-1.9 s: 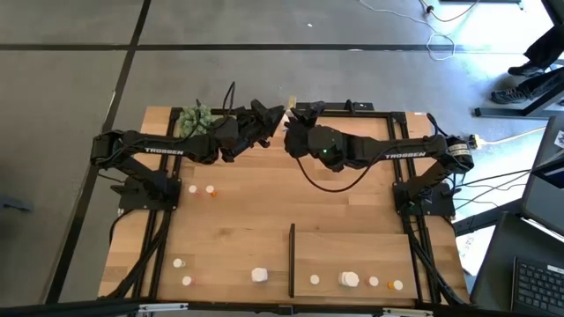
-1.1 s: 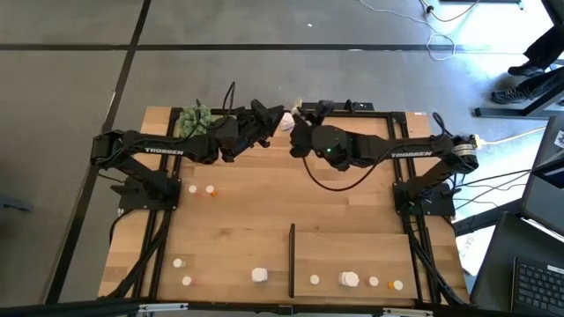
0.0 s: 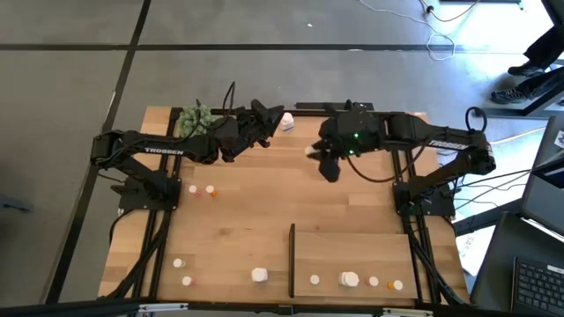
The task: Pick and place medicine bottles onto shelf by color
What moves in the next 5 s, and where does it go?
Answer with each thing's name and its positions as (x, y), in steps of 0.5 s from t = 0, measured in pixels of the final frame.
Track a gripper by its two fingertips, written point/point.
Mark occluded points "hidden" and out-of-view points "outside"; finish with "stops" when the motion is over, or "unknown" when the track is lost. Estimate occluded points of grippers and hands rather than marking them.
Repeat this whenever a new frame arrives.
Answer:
white-capped yellow medicine bottle: (311, 150) (318, 164) (318, 164) (318, 164) (320, 180) (322, 201) (324, 222) (325, 238) (321, 243) (319, 247) (318, 251)
robot's left gripper: (284, 111)/(284, 105) (284, 111)/(284, 105) (285, 111)/(285, 106) (285, 111)/(285, 106) (294, 125)/(297, 132) (285, 143)/(287, 153) (281, 155)/(283, 164) (277, 174)/(279, 184) (272, 219)/(270, 230) (272, 220)/(270, 231) (268, 226)/(266, 236)
robot's right gripper: (308, 156)/(310, 150) (317, 170)/(318, 163) (317, 170)/(318, 163) (317, 167)/(318, 161) (325, 181)/(325, 174) (329, 206)/(326, 199) (322, 232)/(318, 226) (326, 245)/(321, 238) (320, 250)/(316, 243) (318, 250)/(314, 244) (319, 258)/(314, 252)

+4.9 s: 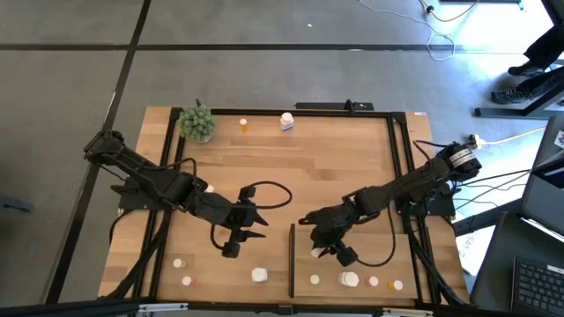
robot's left gripper: (268, 226)/(266, 236) (268, 226)/(266, 236) (268, 226)/(266, 236) (268, 226)/(266, 236) (268, 226)/(265, 236) (266, 225)/(263, 235) (267, 218)/(266, 229) (246, 200)/(246, 209) (209, 209)/(210, 218) (177, 236)/(180, 244) (171, 248)/(178, 253)
robot's right gripper: (319, 257)/(314, 251) (318, 262)/(313, 256) (317, 263)/(312, 257) (318, 263)/(311, 255) (321, 267)/(314, 257) (318, 262)/(312, 252) (313, 247)/(308, 236) (307, 221)/(303, 209) (295, 199)/(292, 185) (295, 204)/(291, 191) (303, 221)/(295, 209)

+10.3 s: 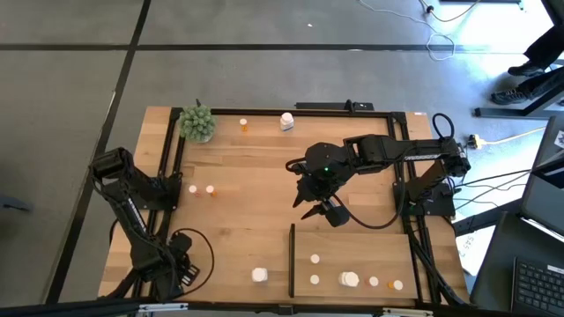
white-capped yellow medicine bottle: hidden hidden hidden hidden hidden (294, 187) (312, 203) hidden hidden hidden hidden
robot's left gripper: (175, 258)/(181, 262) (176, 261)/(180, 264) (181, 251)/(184, 256) (206, 218)/(209, 223) (250, 180)/(251, 186) (294, 180)/(293, 186) (312, 197)/(311, 203) (314, 198)/(313, 203) (314, 194)/(314, 200) (314, 187)/(313, 193) (312, 186)/(311, 192)
robot's right gripper: (302, 219)/(295, 208) (302, 219)/(295, 208) (302, 219)/(295, 208) (306, 219)/(299, 208) (333, 203)/(326, 190) (351, 179)/(350, 166) (353, 179)/(353, 168) (349, 185)/(348, 174) (342, 196)/(340, 184) (325, 199)/(324, 188) (315, 196)/(315, 185)

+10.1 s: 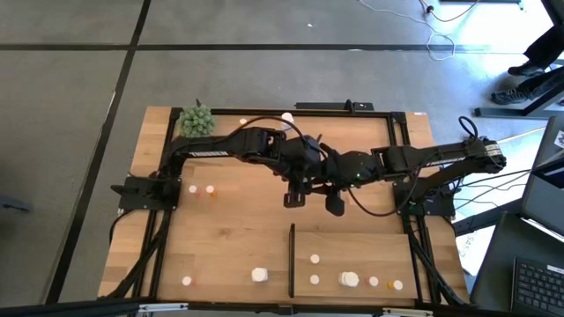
white-capped yellow medicine bottle: hidden (307, 180) (311, 176) (326, 183) (328, 214) (328, 221) (322, 228) (319, 231) (316, 234) stops
robot's left gripper: (311, 181)/(311, 191) (310, 179)/(309, 189) (296, 161)/(296, 172) (281, 153)/(282, 165) (280, 155)/(281, 166) (281, 155)/(281, 166) (281, 155)/(281, 166) (281, 151)/(281, 162) (280, 143)/(282, 154) stops
robot's right gripper: (309, 189)/(309, 183) (309, 188)/(309, 182) (313, 182)/(314, 176) (328, 187)/(330, 181) (325, 221)/(325, 215) (327, 226)/(325, 219) (322, 231)/(318, 226) (320, 235)/(316, 230) (319, 236)/(313, 233) (315, 240)/(310, 237) (315, 240)/(310, 237)

